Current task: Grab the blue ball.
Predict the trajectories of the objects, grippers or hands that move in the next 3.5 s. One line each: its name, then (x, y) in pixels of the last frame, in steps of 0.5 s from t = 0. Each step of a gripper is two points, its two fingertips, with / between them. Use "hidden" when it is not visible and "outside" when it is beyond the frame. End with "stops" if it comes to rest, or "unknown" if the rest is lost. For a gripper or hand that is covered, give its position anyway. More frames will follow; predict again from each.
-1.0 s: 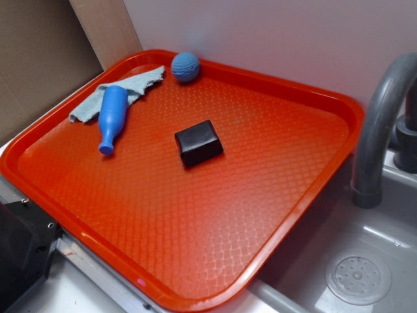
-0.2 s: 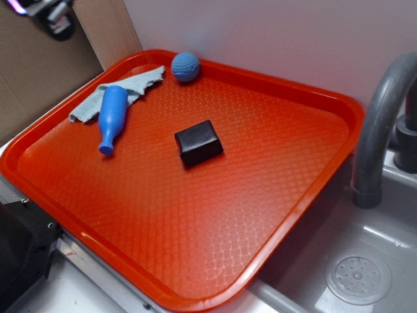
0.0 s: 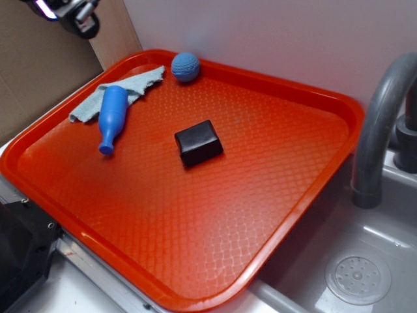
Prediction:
blue crocheted ball: (185, 67) (185, 67) (185, 67) (184, 67) (183, 67) (175, 64) (161, 58) (149, 54)
black robot gripper: (45, 14)/(89, 33) (50, 15)/(95, 33) (66, 16)/(113, 35) (107, 36)/(149, 57) (148, 56)/(186, 79) (157, 60)/(191, 83) (145, 53)/(176, 76) (135, 47)/(164, 70)

